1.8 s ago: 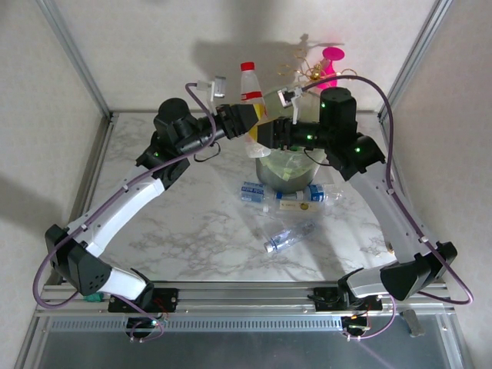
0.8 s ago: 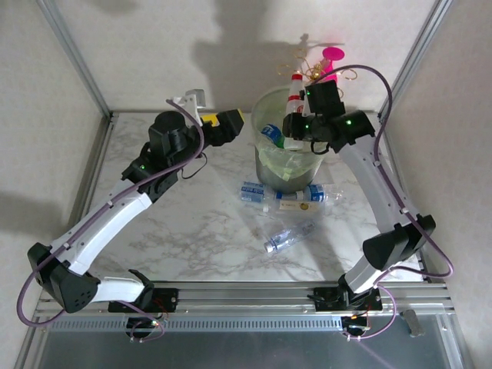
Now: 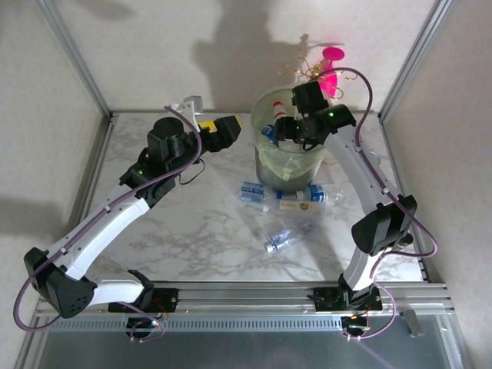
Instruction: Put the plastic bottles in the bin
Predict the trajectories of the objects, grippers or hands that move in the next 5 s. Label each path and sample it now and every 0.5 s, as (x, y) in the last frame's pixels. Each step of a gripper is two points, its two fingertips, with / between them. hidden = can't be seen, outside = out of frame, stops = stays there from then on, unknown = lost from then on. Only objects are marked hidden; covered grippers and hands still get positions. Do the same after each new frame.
clear bottle with white cap: (291, 235) (291, 235) (291, 235) (291, 235) (291, 235) (291, 235) (291, 235) (292, 235) (295, 235) (304, 222) (311, 182)
robot's left gripper: (215, 122)/(237, 118) (216, 124)/(238, 119) (214, 126)/(237, 121) (218, 145)/(240, 142) (223, 164)/(246, 162) (205, 165)/(230, 164) (193, 167)/(218, 166) (189, 168)/(215, 167) (187, 164)/(213, 163) (198, 156)/(224, 155) (212, 132)/(238, 132)
robot's right gripper: (280, 134)/(301, 136) (289, 125)/(301, 126) (284, 129)/(291, 130) (298, 117)/(310, 119) (255, 217)/(275, 210) (288, 220)/(312, 232) (298, 222)/(310, 245) (294, 223)/(304, 242) (296, 226)/(303, 237) (309, 217)/(316, 228) (318, 172)/(325, 181)

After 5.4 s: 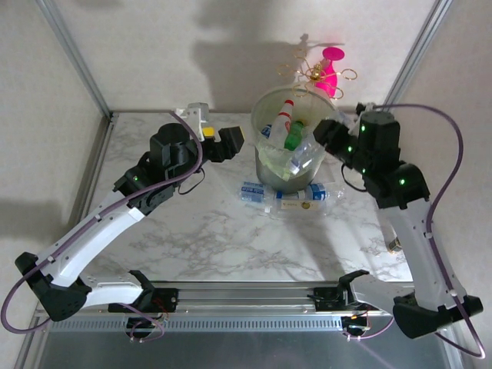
clear bottle with white cap: (315, 142) (306, 123) (303, 127) (299, 133) stops
robot's left gripper: (215, 129)/(240, 128) (206, 132)/(232, 133) (200, 133)/(226, 134) (203, 135)/(229, 136) (203, 135)/(229, 135) (204, 133)/(231, 133) (205, 134)/(231, 133) (205, 137)/(232, 136) (211, 139)/(237, 136) (206, 154)/(227, 141) (228, 194)/(241, 171)
robot's right gripper: (319, 127)/(329, 134) (316, 87)/(328, 93) (304, 112)/(318, 116) (295, 122)/(311, 126) (292, 118)/(314, 124) (306, 112)/(323, 117) (297, 125)/(308, 128) (297, 119)/(309, 123) (320, 123)/(334, 128) (314, 152)/(325, 157) (326, 150)/(338, 156)

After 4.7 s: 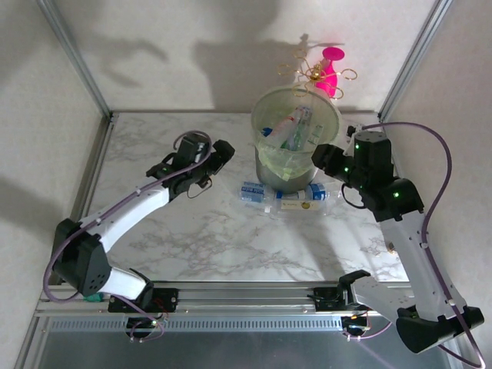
clear bottle with blue cap: (258, 193) (258, 193) (258, 193) (259, 193) (253, 190) (237, 183) (221, 177) (207, 150) (210, 124) (233, 114) (244, 115)
robot's left gripper: (212, 171)/(230, 151) (235, 201)/(249, 178) (238, 203)/(251, 180) (244, 197)/(254, 180) (245, 192)/(253, 179) (226, 189)/(231, 177) (206, 177)/(211, 165) (183, 155)/(188, 144) (193, 118)/(198, 112) (219, 103)/(225, 100) (235, 104)/(241, 102)
robot's right gripper: (317, 152)/(328, 157) (330, 151)/(342, 156) (339, 158)/(351, 164) (342, 163)/(354, 170) (344, 165)/(356, 171) (341, 164)/(353, 171) (334, 153)/(348, 160) (320, 122)/(336, 127) (286, 111)/(298, 111) (251, 109)/(268, 101) (238, 127)/(262, 116)

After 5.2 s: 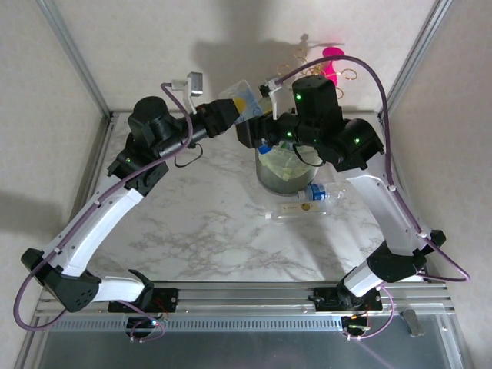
clear bottle with blue cap: (248, 115) (254, 118) (322, 101) (323, 111) (323, 114) (322, 115) (320, 123) (319, 126) (319, 129) stops
robot's left gripper: (237, 105)/(244, 103) (236, 106)/(250, 104) (200, 102)/(219, 99) (196, 115)/(217, 112) (191, 120)/(212, 115) (191, 119)/(212, 115) (192, 119)/(214, 114) (193, 119)/(215, 114) (192, 124)/(214, 119) (188, 129)/(209, 121) (185, 143)/(205, 132)
robot's right gripper: (238, 127)/(260, 118) (247, 126)/(259, 120) (314, 104)/(328, 108) (314, 116)/(326, 122) (311, 121)/(323, 128) (307, 116)/(326, 128) (318, 114)/(340, 127) (321, 113)/(328, 118) (321, 115)/(331, 121) (356, 156)/(366, 166) (327, 183)/(339, 199)

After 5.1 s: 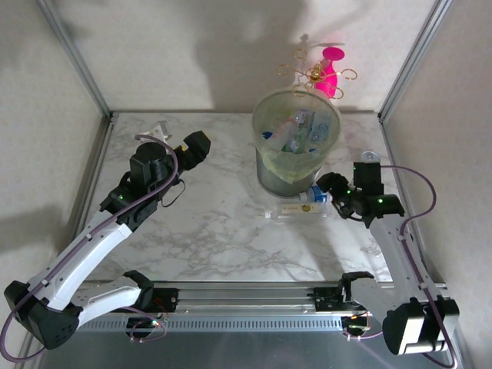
square bottle with cream label: (298, 211) (298, 211) (298, 211) (298, 211) (298, 211) (305, 220) (309, 228) (308, 226) (309, 205) (307, 180) (304, 115)
robot's left gripper: (184, 146)/(204, 134) (183, 151)/(202, 138) (179, 151)/(199, 138) (179, 152)/(198, 139) (178, 152)/(198, 139) (177, 151)/(197, 138) (178, 151)/(197, 138) (178, 152)/(198, 139) (182, 146)/(203, 134) (190, 125)/(211, 115) (194, 123)/(214, 115)
robot's right gripper: (320, 185)/(333, 202) (313, 191)/(320, 209) (312, 200)/(318, 219) (311, 201)/(317, 217) (311, 201)/(317, 217) (317, 210)/(324, 223) (318, 213)/(328, 233) (319, 215)/(325, 228) (320, 186)/(327, 199) (315, 158)/(323, 167) (319, 91)/(327, 100)

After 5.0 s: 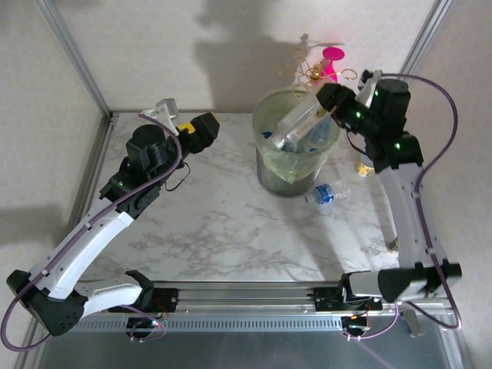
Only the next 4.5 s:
square bottle with cream label: (304, 115) (294, 114) (285, 112) (281, 113) (276, 114) stops
robot's left gripper: (194, 123)/(214, 115) (195, 128)/(216, 120) (193, 130)/(214, 122) (194, 131)/(215, 123) (193, 133)/(214, 125) (188, 138)/(209, 129) (187, 140)/(208, 132) (190, 154)/(211, 146) (190, 162)/(211, 153) (185, 164)/(207, 155)
robot's right gripper: (319, 92)/(327, 101) (296, 77)/(307, 85) (286, 87)/(299, 91) (275, 89)/(295, 97) (281, 90)/(286, 92) (272, 112)/(278, 114) (296, 106)/(304, 110) (359, 148)/(367, 157) (338, 180)/(349, 201) (331, 182)/(340, 207)

